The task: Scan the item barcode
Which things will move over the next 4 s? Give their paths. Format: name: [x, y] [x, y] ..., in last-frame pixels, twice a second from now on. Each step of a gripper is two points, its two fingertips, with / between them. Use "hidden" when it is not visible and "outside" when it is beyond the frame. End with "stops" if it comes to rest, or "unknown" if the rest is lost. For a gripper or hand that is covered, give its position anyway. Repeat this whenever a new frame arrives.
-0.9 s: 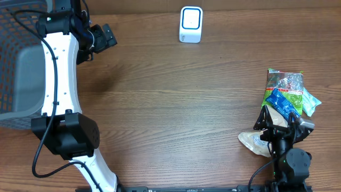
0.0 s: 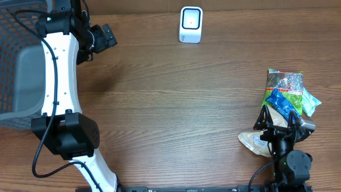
robot's left gripper: [91, 56]/[114, 43] [95, 33]/[126, 24] [92, 37]/[129, 43] [105, 97]/[135, 105] [102, 111]/[131, 114] stops

